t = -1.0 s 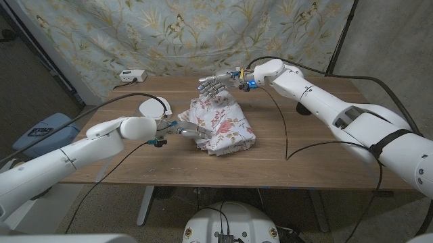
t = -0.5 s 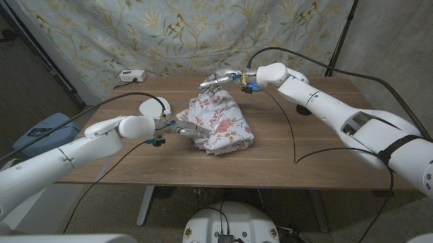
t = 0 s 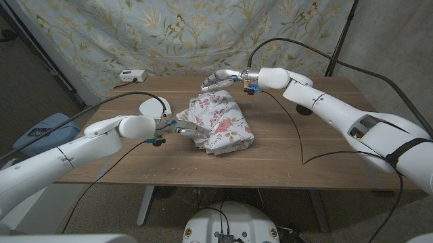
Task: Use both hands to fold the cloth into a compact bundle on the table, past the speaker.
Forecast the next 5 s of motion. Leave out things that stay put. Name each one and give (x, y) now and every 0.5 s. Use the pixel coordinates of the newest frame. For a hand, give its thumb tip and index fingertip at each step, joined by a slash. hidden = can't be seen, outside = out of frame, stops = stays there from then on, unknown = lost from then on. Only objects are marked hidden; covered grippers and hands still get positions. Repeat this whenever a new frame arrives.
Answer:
right robot hand: (202, 90)/(201, 86) (203, 91)/(204, 87) (204, 93)/(207, 90) (206, 97)/(210, 94) (207, 100)/(209, 101) (207, 101)/(210, 103) (210, 101)/(213, 103) (214, 101)/(217, 103) (215, 99)/(219, 100) (209, 93)/(215, 91) (213, 91)/(218, 89)

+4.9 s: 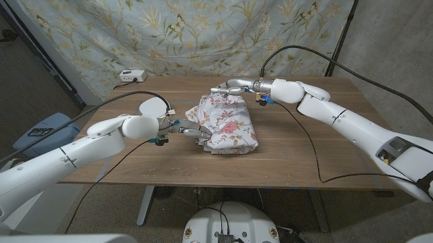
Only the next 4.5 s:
right robot hand: (211, 90)/(216, 88) (219, 97)/(225, 93) (223, 108)/(230, 104) (224, 118)/(231, 114) (225, 124)/(232, 120) (226, 123)/(232, 119) (226, 121)/(231, 118) (231, 114)/(236, 112) (239, 103)/(244, 101) (245, 95)/(250, 92)

